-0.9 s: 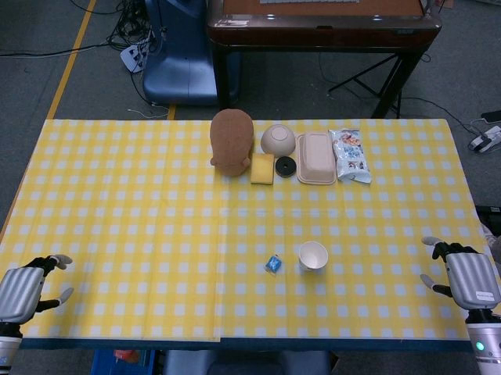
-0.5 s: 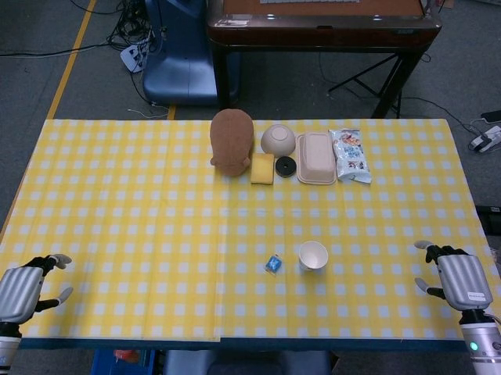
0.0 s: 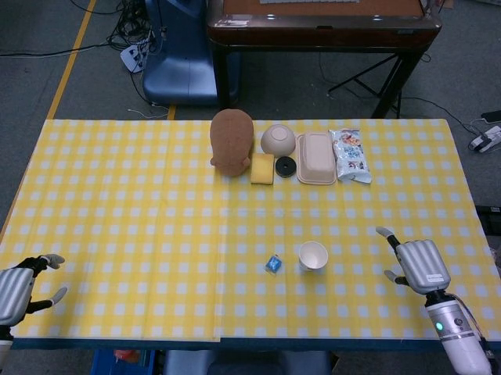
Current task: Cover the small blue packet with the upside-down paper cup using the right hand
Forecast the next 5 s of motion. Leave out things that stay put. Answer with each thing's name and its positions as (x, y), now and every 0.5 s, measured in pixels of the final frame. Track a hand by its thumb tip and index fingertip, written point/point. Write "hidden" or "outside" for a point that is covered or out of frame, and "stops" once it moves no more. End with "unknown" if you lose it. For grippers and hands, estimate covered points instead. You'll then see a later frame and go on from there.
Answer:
white paper cup: (312, 256) (312, 256) (312, 256) (312, 256) (310, 256) (312, 254) (317, 254) (318, 245) (310, 236) stops
left robot hand: (66, 288)/(63, 260) (63, 288)/(60, 260) (60, 287)/(57, 260) (58, 287)/(54, 259) (57, 287)/(53, 259) (59, 288)/(56, 261) (58, 288)/(55, 260) (58, 288)/(55, 260) (58, 287)/(54, 260) (52, 285)/(48, 257) (52, 284)/(47, 257)
right robot hand: (385, 272)/(377, 229) (352, 271)/(335, 230) (324, 273)/(302, 234) (317, 272)/(299, 243) (311, 269)/(305, 250) (314, 261)/(317, 245) (320, 259)/(323, 242) (328, 255)/(321, 214) (334, 252)/(324, 224) (319, 245)/(303, 218) (311, 248)/(292, 227)

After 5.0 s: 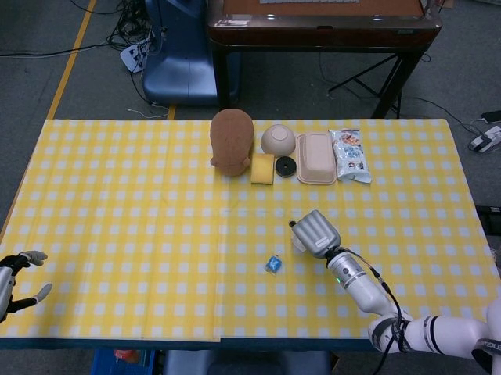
white paper cup: (308, 235) (307, 237) (299, 241) (276, 252) (273, 259) (271, 261) stops
left robot hand: (52, 284)/(47, 257) (51, 284)/(45, 256) (49, 284)/(45, 256) (49, 284)/(45, 257) (49, 285)/(44, 257) (48, 285)/(43, 256) (47, 284)/(42, 256) (50, 285)/(45, 256) (59, 286)/(55, 257) (69, 285)/(67, 259) (76, 287)/(75, 261)
right robot hand: (311, 248)/(292, 227) (308, 249)/(289, 229) (300, 253)/(285, 230) (276, 266)/(271, 240) (276, 272)/(271, 247) (275, 273)/(269, 249) (275, 275)/(265, 248) (287, 272)/(273, 238) (334, 266)/(324, 237) (381, 268)/(379, 240) (404, 272)/(405, 244)

